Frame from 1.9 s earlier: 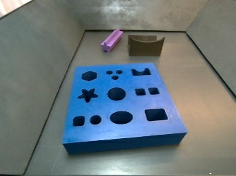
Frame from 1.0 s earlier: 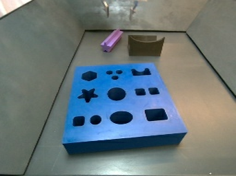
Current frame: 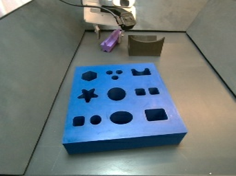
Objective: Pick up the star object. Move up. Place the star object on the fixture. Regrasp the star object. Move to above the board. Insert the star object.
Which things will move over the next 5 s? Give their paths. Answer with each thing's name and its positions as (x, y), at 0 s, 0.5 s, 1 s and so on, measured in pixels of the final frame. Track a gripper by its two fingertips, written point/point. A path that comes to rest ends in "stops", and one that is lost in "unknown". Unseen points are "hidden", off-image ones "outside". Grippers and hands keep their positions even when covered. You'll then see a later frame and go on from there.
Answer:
purple star peg: (111, 40) (111, 40) (110, 39) (110, 35) (110, 25) (109, 13) (109, 1) (118, 1) (133, 2) (143, 2) (153, 2)
gripper: (119, 42)/(101, 39) (114, 42)/(106, 40) (115, 42)/(106, 40) (117, 37)/(108, 36) (117, 27)/(108, 26) (117, 14)/(108, 13) outside outside (139, 0)/(128, 1) (149, 1)/(137, 2) (157, 5)/(145, 6)

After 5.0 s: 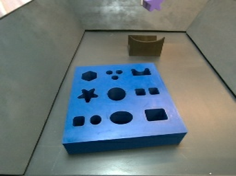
purple star peg: (153, 2) (151, 2) (150, 4) (149, 17) (148, 30) (147, 35) stops
gripper: (157, 5)/(145, 6) (156, 4)/(145, 5) (157, 5)/(145, 6) (154, 24)/(143, 24) (152, 40)/(143, 39) (157, 40)/(138, 40) (162, 29)/(139, 28) (165, 12)/(140, 11) outside outside outside

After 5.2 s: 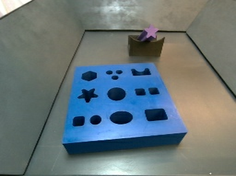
purple star peg: (147, 35) (147, 35) (147, 35) (147, 35) (147, 35) (147, 35) (147, 35) (156, 23) (164, 10) (168, 0) (151, 0)
gripper: outside outside outside outside (166, 5)/(140, 3) (163, 24)/(139, 24) (155, 35)/(145, 36) (171, 17)/(159, 17) outside outside outside

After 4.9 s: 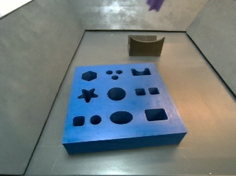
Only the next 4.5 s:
purple star peg: (157, 0) (128, 0) (122, 3) (120, 17) (108, 34) (83, 57) (79, 64) (77, 68) (80, 68) (83, 67)
gripper: outside outside outside outside (120, 6)/(96, 5) (94, 36)/(73, 36) (83, 51)/(64, 50) (84, 52)/(65, 50) (86, 50)/(68, 49) (92, 51)/(75, 48)

